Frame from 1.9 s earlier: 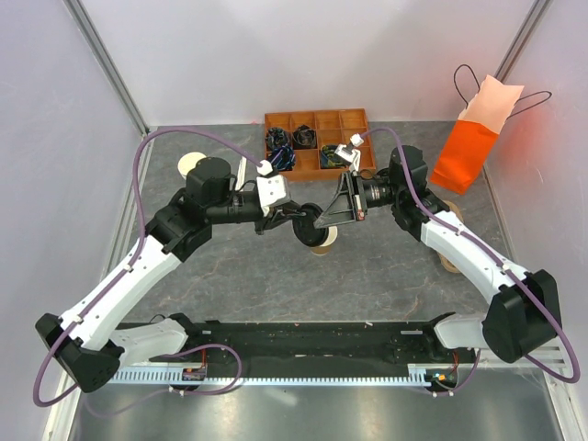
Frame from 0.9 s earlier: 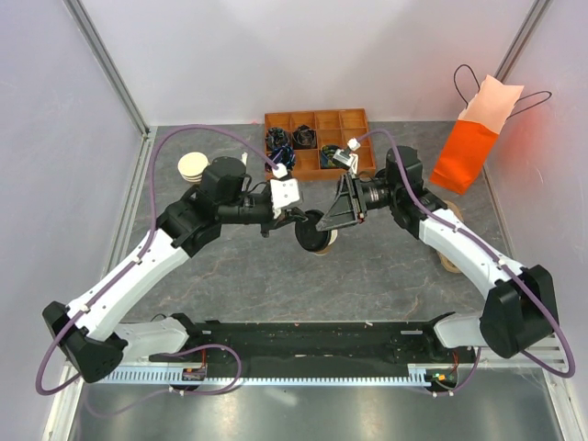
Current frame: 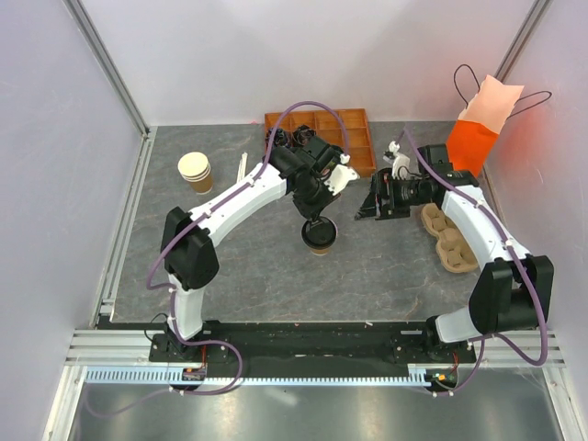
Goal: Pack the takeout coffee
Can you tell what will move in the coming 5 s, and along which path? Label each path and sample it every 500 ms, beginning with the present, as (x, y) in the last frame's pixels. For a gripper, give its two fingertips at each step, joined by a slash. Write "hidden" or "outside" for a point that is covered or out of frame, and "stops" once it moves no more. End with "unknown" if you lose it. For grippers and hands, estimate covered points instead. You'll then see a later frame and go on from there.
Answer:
robot's left gripper: (316, 220)/(316, 220) (316, 217)/(316, 217) (316, 217)/(316, 217) (315, 220)/(315, 220) (315, 220)/(315, 221) (310, 207)/(321, 219) (284, 208)/(299, 223) (294, 219)/(304, 222) (324, 229)/(324, 229) (324, 252)/(324, 252) (319, 238)/(319, 238)
robot's right gripper: (356, 218)/(375, 218) (355, 226)/(374, 227) (355, 224)/(372, 226) (354, 224)/(372, 226) (354, 224)/(371, 227) (353, 220)/(368, 222) (323, 212)/(324, 213) (319, 230)/(319, 230) stops

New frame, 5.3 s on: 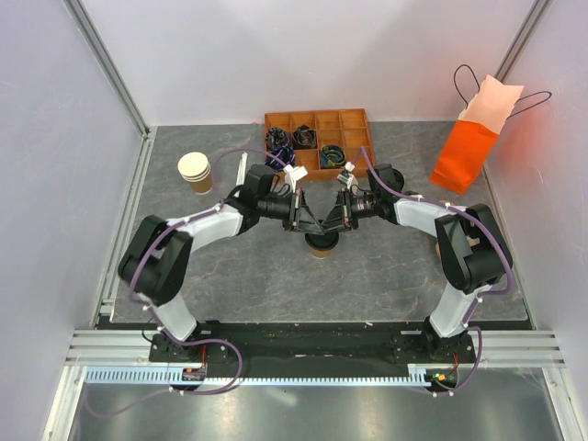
robot's left gripper: (323, 231)/(323, 231) (317, 234)/(317, 234) (327, 231)/(327, 231) (318, 236)/(318, 236) (304, 220)/(308, 222) (308, 217)/(313, 220) (307, 213)/(311, 216) (311, 221)/(313, 223) (310, 227)/(313, 230) (300, 210)/(315, 224) (315, 215)/(324, 229)
robot's right gripper: (319, 232)/(319, 232) (318, 231)/(318, 231) (318, 232)/(318, 232) (318, 232)/(318, 232) (317, 228)/(318, 229) (324, 232)/(325, 233) (324, 236)/(325, 236) (324, 237)/(324, 237) (323, 239)/(324, 239) (319, 225)/(322, 226) (333, 228)/(337, 228)

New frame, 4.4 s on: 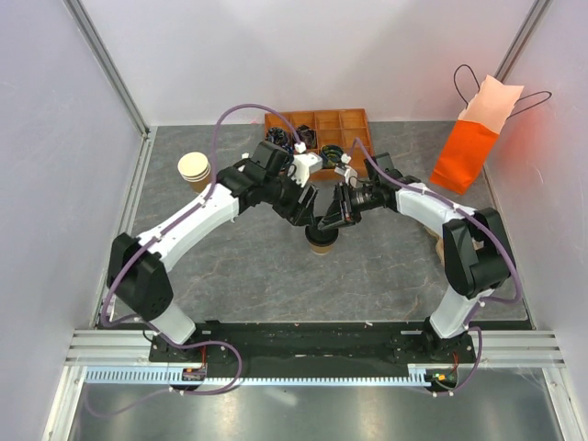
black cup lid: (322, 231) (322, 231) (322, 231) (322, 231) (322, 231) (321, 231) (320, 232) (319, 232) (314, 228) (307, 222) (290, 212)
brown paper coffee cup: (322, 238) (322, 238) (322, 238) (322, 238) (322, 238) (321, 238) (320, 239) (320, 239) (315, 235) (308, 229) (291, 220)
robot's left gripper: (302, 211)/(314, 223) (310, 214)/(321, 230) (323, 230)/(325, 233) (324, 230)/(325, 232) (326, 225)/(327, 227) (328, 235)/(329, 237) (323, 237)/(327, 243) (303, 214)/(314, 228) (266, 195)/(281, 203) (242, 196)/(257, 199) (229, 197)/(244, 198)
robot's right gripper: (319, 227)/(322, 228) (331, 224)/(336, 224) (343, 233)/(343, 233) (341, 226)/(341, 226) (330, 223)/(330, 223) (328, 225)/(328, 225) (327, 226)/(327, 226) (318, 209)/(328, 213) (339, 241)/(353, 228) (323, 256)/(335, 242) (294, 237)/(307, 225)

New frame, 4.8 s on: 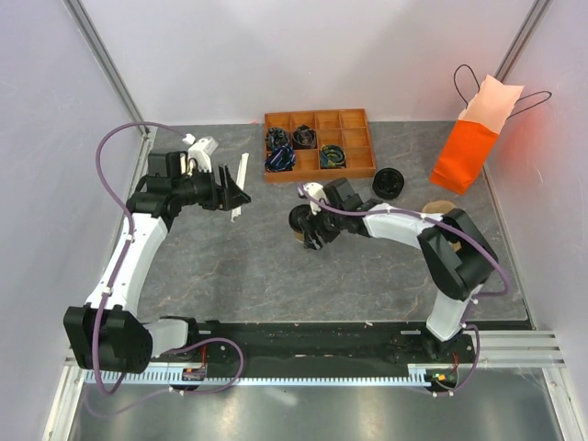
black cup lid: (303, 219) (268, 201) (244, 190) stops
brown paper coffee cup: (304, 226) (269, 208) (246, 197) stops
robot's left gripper: (234, 197)/(249, 198) (220, 202)/(235, 201) (215, 206)/(231, 203) (222, 218)/(235, 213) (256, 211)/(267, 214) (256, 206)/(269, 214) (254, 211)/(267, 220) stops
robot's right gripper: (306, 246)/(319, 233) (269, 221)/(281, 208) (248, 210)/(262, 197) (254, 213)/(269, 197) (345, 141)/(366, 126) (498, 110)/(537, 98) (472, 165)/(497, 146) (441, 232)/(448, 225) (431, 228)/(437, 223) (431, 232)/(438, 227) (435, 232)/(437, 230)

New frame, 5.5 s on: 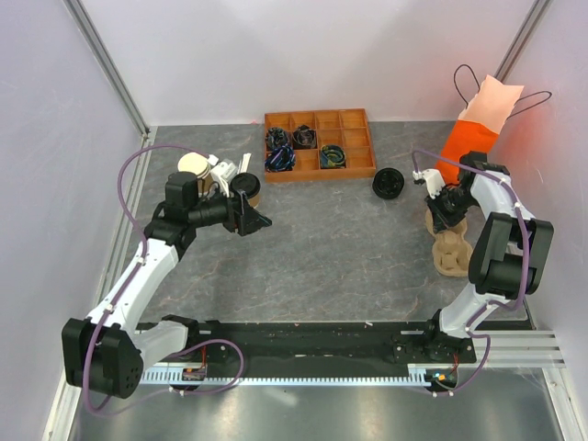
cardboard cup carrier: (449, 239) (449, 236) (452, 231) (443, 239) (431, 242) (422, 247) (419, 250) (418, 252) (412, 258) (401, 260) (401, 260)
cardboard cup carrier: (448, 241) (447, 240) (450, 234) (441, 242) (428, 246) (419, 251) (415, 253) (414, 255) (409, 260) (400, 261) (400, 261)
robot's left gripper: (258, 214)/(271, 222) (269, 219)/(280, 228) (273, 219)/(285, 228) (330, 232)/(342, 235) (385, 226)/(397, 220) (395, 226)/(403, 221) (403, 227)/(409, 223) (405, 228)/(410, 224) (401, 232)/(408, 227) (392, 234)/(399, 229) (371, 221)/(378, 214)
robot's right gripper: (436, 231)/(436, 231) (437, 226)/(437, 226) (441, 220)/(441, 220) (433, 226)/(433, 226) (421, 229)/(421, 229) (413, 235)/(413, 235) (410, 237)/(410, 237) (409, 237)/(409, 237) (409, 237)/(409, 237) (400, 241)/(410, 236) (383, 251)/(392, 247)

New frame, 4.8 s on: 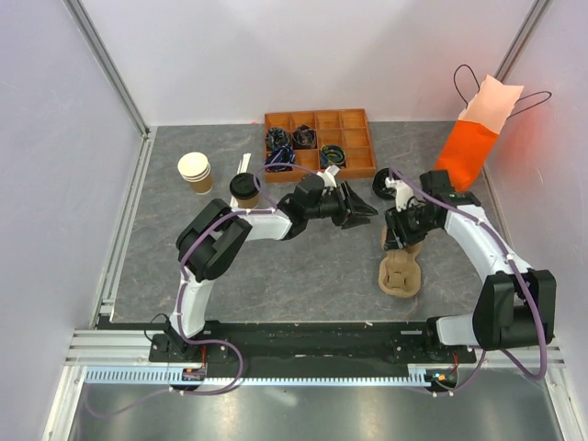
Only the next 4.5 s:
cardboard cup carrier: (401, 260) (401, 260) (401, 256) (401, 255) (398, 242) (370, 242) (376, 251) (401, 247) (408, 238) (415, 230)
cardboard cup carrier: (400, 261) (400, 261) (398, 260) (398, 259) (397, 258) (398, 258) (408, 255) (436, 251) (461, 254) (485, 256)
robot's left gripper: (371, 221)/(377, 214) (371, 221)/(378, 214) (371, 222)/(378, 215) (381, 233)/(388, 226) (381, 225)/(390, 216) (309, 181)/(315, 171) (267, 173)/(275, 165) (265, 174)/(274, 166) (259, 174)/(268, 167) (248, 179)/(261, 177)
robot's right gripper: (385, 248)/(395, 244) (384, 251)/(390, 250) (389, 246)/(389, 246) (388, 246)/(388, 246) (388, 231)/(388, 231) (346, 237)/(346, 237) (354, 251)/(354, 251) (394, 245)/(394, 245) (438, 251)/(438, 251) (409, 226)/(409, 226)

